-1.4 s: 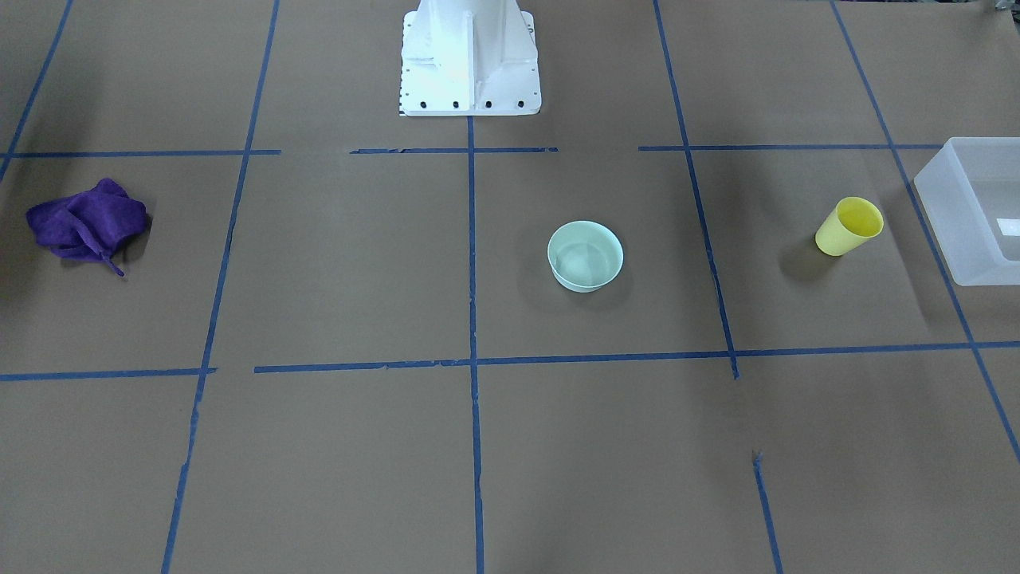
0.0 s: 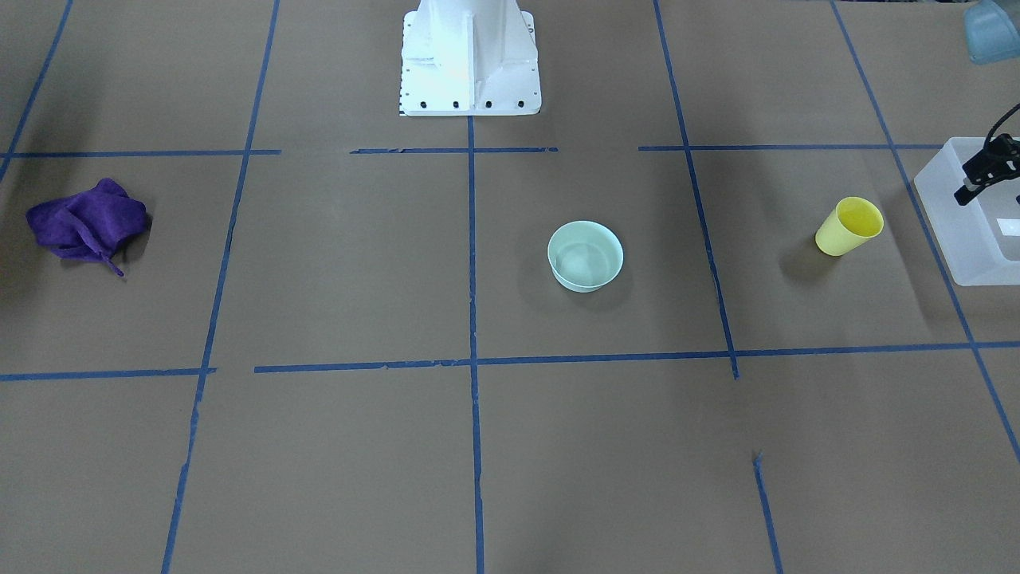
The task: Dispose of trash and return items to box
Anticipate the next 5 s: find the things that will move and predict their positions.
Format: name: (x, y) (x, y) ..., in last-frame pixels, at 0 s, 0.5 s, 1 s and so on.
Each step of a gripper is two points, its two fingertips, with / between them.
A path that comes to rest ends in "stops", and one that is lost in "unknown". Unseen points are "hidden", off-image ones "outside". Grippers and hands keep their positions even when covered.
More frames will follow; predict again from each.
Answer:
robot's left gripper: (1016, 205)/(959, 201) (935, 205)/(886, 201) (905, 217)/(858, 214) (892, 228)/(846, 226) (867, 232)/(848, 231) (854, 226)/(852, 226) (877, 205)/(875, 205) (1001, 216)/(998, 216) outside outside outside
robot's right gripper: outside outside outside outside outside outside outside outside (19, 210)/outside (101, 208)/(43, 219) (118, 205)/(62, 216)

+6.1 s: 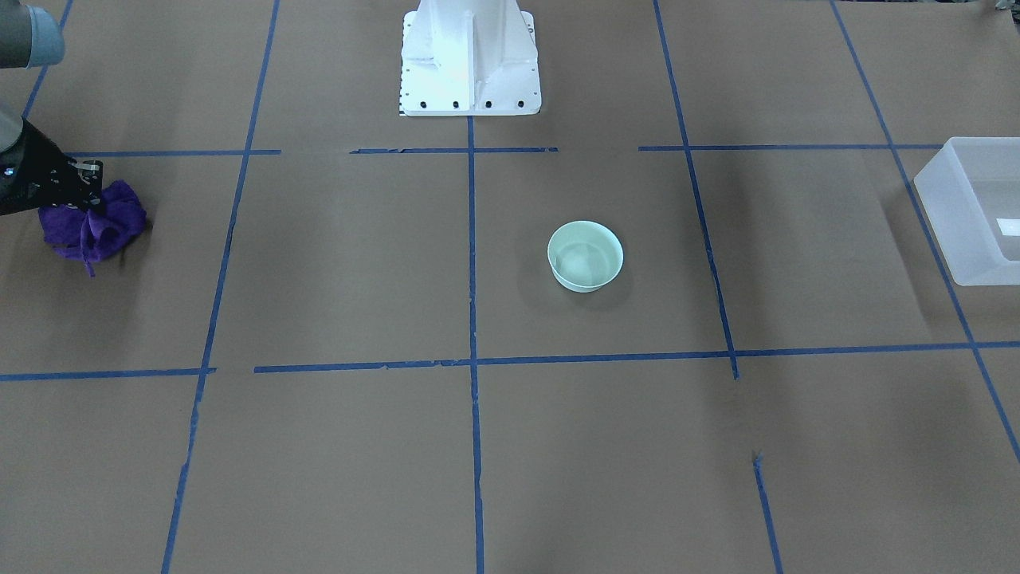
purple cloth: (92, 223) (95, 220) (66, 224) (34, 229) (16, 231) hidden hidden hidden hidden hidden hidden
robot's left gripper: outside outside outside outside outside outside outside/(1014, 210) outside/(1018, 205) outside outside/(1015, 245) (938, 265)/(881, 253)
robot's right gripper: (104, 211)/(98, 213) (78, 191)/(73, 192) (29, 169)/(24, 171) outside outside outside outside outside outside outside outside

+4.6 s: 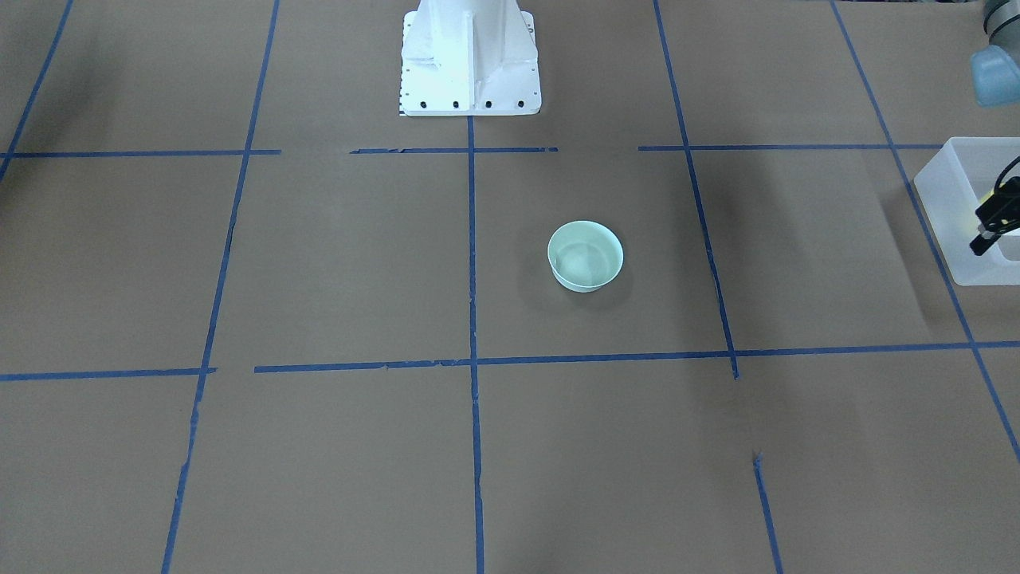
pale green bowl: (585, 257) (585, 257) (585, 257) (585, 257) (585, 257) (585, 255) (585, 250) (624, 252) (678, 257) (732, 261) (853, 266)
robot's left gripper: outside/(976, 252) (903, 259)/(847, 248) (793, 249)/(742, 243) (718, 247)/(667, 247) (660, 238)/(611, 241) (638, 240)/(596, 243) (628, 246)/(602, 249) (609, 237)/(607, 237) (681, 254)/(679, 255) (764, 264)/(762, 264) (871, 270)/(869, 270)

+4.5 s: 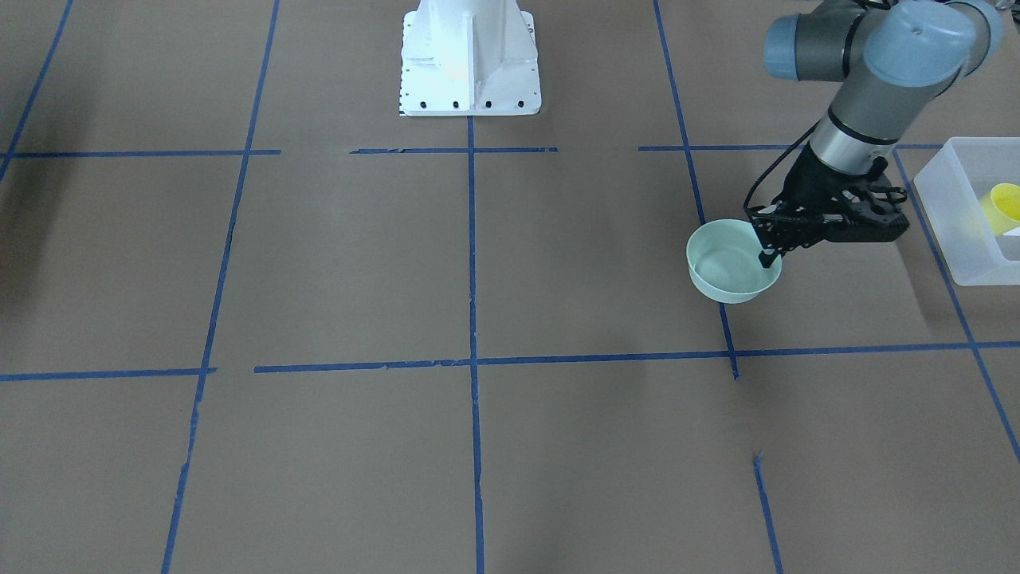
pale green bowl: (733, 262) (855, 266) (970, 270) (1017, 258) hidden hidden hidden hidden hidden hidden hidden
robot's left gripper: (765, 264)/(763, 264) (874, 270)/(872, 270) outside/(1018, 275) outside outside outside outside outside outside outside outside

